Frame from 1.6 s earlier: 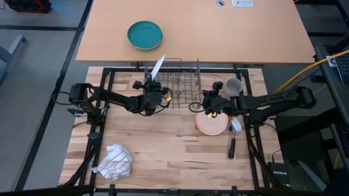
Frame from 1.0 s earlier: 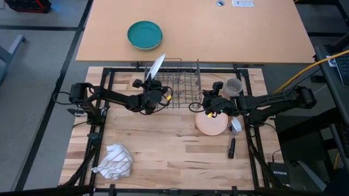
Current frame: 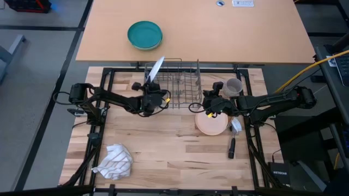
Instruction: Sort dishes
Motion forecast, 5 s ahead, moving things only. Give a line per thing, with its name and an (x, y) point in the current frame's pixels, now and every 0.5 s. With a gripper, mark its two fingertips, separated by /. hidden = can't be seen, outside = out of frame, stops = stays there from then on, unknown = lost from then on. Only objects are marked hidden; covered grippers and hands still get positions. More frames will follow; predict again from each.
blue and white plate: (155, 70) (157, 73) (159, 75) (161, 78) (163, 80) stops
pink plate: (212, 120) (215, 123) (218, 125) (219, 128) (220, 130) (220, 132) stops
wire dish rack: (173, 85) (175, 87) (178, 89) (180, 91) (181, 92) stops
dish brush: (234, 138) (235, 138) (236, 138) (237, 141) (238, 143) (238, 146) stops
brown divided plate: (216, 115) (219, 118) (222, 120) (224, 121) (225, 122) stops
robot's left gripper: (151, 77)/(151, 77) (151, 80)/(151, 80) (154, 83)/(154, 83) (156, 87)/(157, 88) (157, 88)/(158, 89) (158, 88)/(159, 89) (158, 88)/(159, 89) (158, 89)/(159, 89) (158, 91)/(160, 91) (159, 91)/(160, 91) (161, 90)/(162, 90)
robot's right gripper: (203, 93)/(204, 91) (203, 93)/(204, 91) (200, 98)/(201, 96) (197, 101)/(198, 99) (190, 97)/(190, 95) (186, 100)/(186, 98) (188, 115)/(188, 113) (189, 116)/(189, 114) (187, 115)/(187, 113) (184, 113)/(184, 113) (185, 110)/(185, 110)

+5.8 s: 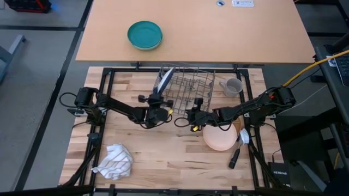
blue and white plate: (165, 82) (172, 78) (170, 75) (166, 72) (163, 70) (162, 72) (161, 72) (159, 69) (162, 73) stops
robot's left gripper: (160, 88)/(160, 88) (163, 83)/(163, 83) (162, 81)/(162, 81) (158, 75)/(158, 75) (156, 77)/(156, 77) (156, 77)/(156, 77) (155, 78)/(155, 78) (152, 74)/(152, 74) (155, 78)/(155, 78) (156, 78)/(156, 78) (158, 81)/(158, 81)

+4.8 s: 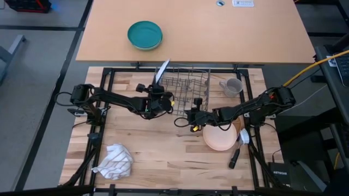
blue and white plate: (162, 72) (164, 76) (166, 79) (166, 81) stops
robot's left gripper: (156, 78)/(156, 78) (160, 84)/(160, 84) (163, 88)/(164, 89) (163, 91)/(165, 92) (161, 91)/(167, 94) (163, 95)/(168, 98) (161, 95)/(166, 99) (160, 95)/(165, 100) (160, 95)/(165, 100) (169, 110)/(172, 116) (170, 115)/(172, 120)
robot's right gripper: (185, 111)/(185, 111) (185, 111)/(185, 111) (185, 111)/(185, 111) (185, 111)/(185, 111) (185, 111)/(185, 110) (185, 111)/(185, 111) (185, 112)/(185, 111) (184, 113)/(185, 109) (185, 117)/(185, 111) (198, 140)/(195, 135) (205, 150)/(205, 145)

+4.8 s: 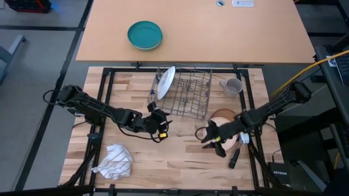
pink plate: (220, 134) (220, 134) (220, 134) (220, 129) (219, 127) (219, 127) (219, 127) (219, 128) (219, 129) (219, 130) (220, 138)
robot's left gripper: (170, 115)/(172, 120) (170, 118)/(172, 123) (171, 122)/(172, 127) (171, 123)/(173, 128) (173, 124)/(175, 130) (191, 133)/(191, 139) (196, 131)/(195, 137) stops
robot's right gripper: (203, 148)/(202, 143) (207, 153)/(208, 149) (206, 151)/(208, 147) (207, 147)/(209, 143) (204, 150)/(206, 146) (201, 154)/(201, 148) (221, 130)/(223, 125) (236, 124)/(238, 120) (235, 127)/(237, 123) (232, 129)/(235, 125) (230, 131)/(230, 130)

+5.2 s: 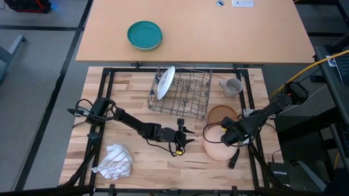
pink plate: (220, 143) (209, 143) (201, 143) (195, 136) (191, 133) (189, 128) (187, 125) (185, 122) (183, 117) (181, 114) (180, 113)
robot's left gripper: (195, 134)/(194, 140) (193, 140)/(193, 146) (193, 136)/(194, 142) (179, 127)/(180, 133) (169, 124)/(170, 130) (170, 127)/(172, 133) (172, 123)/(174, 129) (170, 119)/(172, 125) (169, 115)/(172, 120) (168, 108)/(172, 113) (169, 106)/(170, 107)
robot's right gripper: (229, 130)/(229, 130) (218, 129)/(218, 129) (210, 128)/(210, 128) (203, 121)/(204, 121) (198, 119)/(198, 119) (198, 114)/(198, 114) (196, 109)/(196, 109) (196, 108)/(196, 108) (195, 105)/(195, 104) stops

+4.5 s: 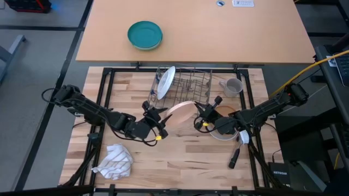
pink plate: (181, 114) (180, 113) (178, 112) (175, 106) (171, 100) (170, 99) (168, 98) (166, 97) (167, 97) (171, 98) (172, 98)
robot's left gripper: (168, 108)/(172, 113) (169, 106)/(170, 107) (167, 105)/(168, 106) (163, 99)/(164, 100) (162, 97)/(163, 98) (161, 98)/(162, 99) (160, 98)/(161, 99) (161, 97)/(161, 98) (163, 99)/(164, 100) (167, 103)/(168, 103) (167, 102)/(167, 102)
robot's right gripper: (194, 103)/(195, 103) (194, 105)/(194, 104) (191, 108)/(192, 107) (187, 114)/(190, 108) (184, 112)/(186, 107) (180, 100)/(182, 99) (180, 101)/(181, 100) (180, 100)/(181, 99) (181, 95)/(183, 95) stops

